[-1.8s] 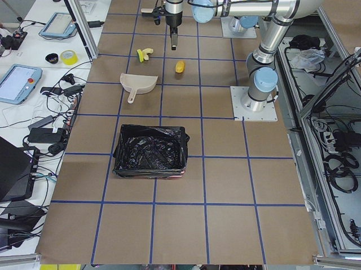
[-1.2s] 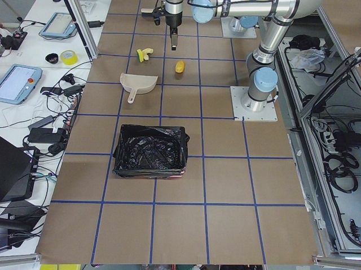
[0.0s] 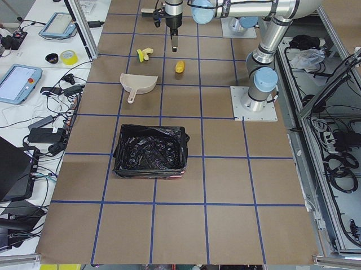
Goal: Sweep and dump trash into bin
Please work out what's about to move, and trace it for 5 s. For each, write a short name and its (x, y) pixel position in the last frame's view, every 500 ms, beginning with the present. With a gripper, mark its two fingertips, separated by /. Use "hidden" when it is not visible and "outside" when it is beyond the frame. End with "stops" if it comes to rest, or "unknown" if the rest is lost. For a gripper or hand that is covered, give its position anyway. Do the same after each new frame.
hand brush with black bristles: (156, 11) (156, 11) (156, 11) (156, 11) (156, 11) (156, 11) (156, 11) (156, 11) (155, 11) (155, 13) (154, 20)
robot's left gripper: (174, 51)/(173, 40) (174, 51)/(173, 40) (174, 52)/(173, 41) (166, 64)/(159, 53) (152, 73)/(140, 63) (138, 85)/(123, 77) (131, 95)/(117, 89) (134, 99)/(119, 95) (131, 94)/(116, 90) (138, 94)/(123, 93) (141, 97)/(126, 97)
robot's right gripper: outside outside outside outside outside (166, 8)/(166, 2) (170, 12)/(170, 6) (170, 13)/(170, 8) (170, 12)/(170, 10) (169, 9)/(169, 7) (167, 16)/(168, 13)

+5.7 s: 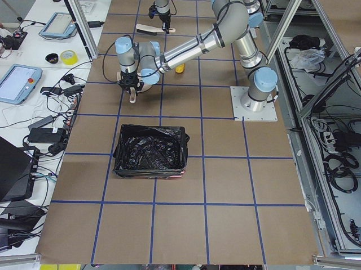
robot's right gripper: (168, 33)/(169, 31) (170, 46)/(170, 44) (169, 50)/(170, 48) (167, 59)/(167, 57) (164, 63)/(164, 62) (163, 63)/(164, 62) (162, 62)/(163, 61) (161, 63)/(162, 63) (161, 62)/(161, 61) (165, 54)/(166, 52) (166, 54)/(167, 52)

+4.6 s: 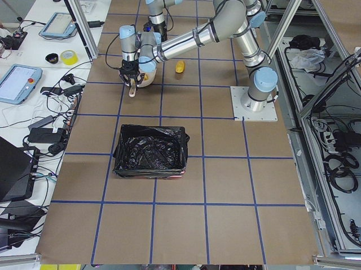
robot's right gripper: (166, 54)/(166, 52) (166, 54)/(167, 52) (164, 52)/(166, 50) (165, 49)/(166, 47) (165, 46)/(166, 43) stops

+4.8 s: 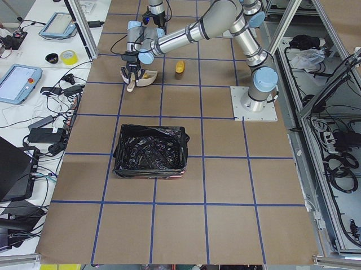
hand brush with black bristles: hidden hidden hidden hidden hidden hidden (159, 59) (162, 59) (166, 59) (168, 59) hidden
robot's right gripper: (165, 44)/(165, 42) (164, 44)/(164, 43) (164, 46)/(164, 45) (165, 49)/(165, 49) (169, 51)/(170, 51) (171, 51)/(172, 51) (175, 52)/(177, 52) (176, 51)/(179, 51) (177, 51)/(181, 51) (176, 47)/(179, 47) (171, 40)/(174, 40)

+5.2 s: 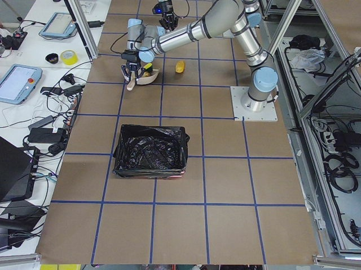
beige dustpan: (140, 77) (144, 78) (148, 78) (161, 80) (170, 81) (174, 82) (175, 82) (175, 82) (174, 82) stops
hand brush with black bristles: hidden hidden hidden hidden hidden hidden hidden (193, 55) (189, 60) (186, 66) (183, 70)
yellow-green sponge: (147, 67) (150, 68) (154, 68) (167, 69) (176, 71) (180, 74) (180, 75) (180, 75) (177, 77) (173, 79) (171, 80)
pale bread piece: (146, 74) (149, 75) (153, 76) (166, 77) (177, 79) (181, 80) (181, 80) (181, 80) (179, 80) (178, 79) (176, 79)
orange-yellow toy potato: (180, 67) (180, 67) (180, 67) (180, 67) (180, 67) (180, 67) (180, 67) (179, 67) (171, 70) (164, 72) (159, 74)
robot's left gripper: (135, 86)/(130, 85) (136, 86)/(131, 85) (143, 88)/(138, 88) (159, 90)/(153, 90) (171, 91)/(166, 91) (177, 92)/(171, 92) (178, 92)/(172, 92) (177, 92)/(172, 92) (176, 91)/(171, 91) stops
robot's right gripper: (171, 37)/(174, 37) (179, 34)/(181, 32) (189, 39)/(191, 36) (197, 39)/(198, 37) (200, 40)/(202, 37) (206, 44)/(208, 42) (206, 52)/(208, 50) (206, 56)/(207, 54) (202, 62)/(204, 61) (199, 68)/(199, 67) (195, 70)/(196, 69)

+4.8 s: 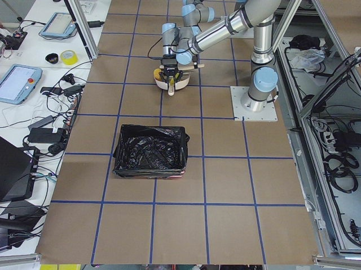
beige dustpan: (172, 81) (171, 79) (169, 77) (167, 74) (165, 71) (161, 69) (158, 70) (154, 88) (150, 105) (149, 128) (152, 146)
hand brush with black bristles: (183, 70) (182, 69) (182, 62) (183, 55) (182, 45) (182, 33) (179, 23) (168, 17) (158, 11) (153, 8) (155, 10)
yellow-green sponge: (171, 80) (170, 79) (168, 77) (166, 74) (164, 72) (160, 70) (157, 71) (153, 85) (150, 100) (148, 121) (149, 140)
pale bread piece: (177, 79) (175, 78) (173, 76) (171, 73) (170, 72) hidden hidden hidden hidden hidden hidden
orange-yellow toy potato: (159, 74) (159, 75) (158, 73) (158, 71) (157, 69) (154, 67) (153, 70) (155, 87) (156, 105) (157, 129) (157, 150)
robot's left gripper: (174, 90)/(169, 90) (173, 89)/(168, 90) (171, 87)/(166, 87) (170, 86)/(164, 86) (168, 84)/(162, 84) (162, 83)/(157, 83) (151, 83)/(145, 83) (142, 103)/(134, 102) (140, 130)/(133, 128) (141, 154)/(134, 151) (125, 176)/(118, 172)
robot's right gripper: (196, 69)/(196, 69) (195, 69)/(196, 69) (195, 65)/(196, 64) (195, 56)/(195, 55) (196, 45)/(196, 43) (194, 30)/(194, 28) (188, 18)/(189, 16) (184, 10)/(185, 8) (173, 8)/(173, 6) (167, 8)/(168, 6) (170, 10)/(170, 8)

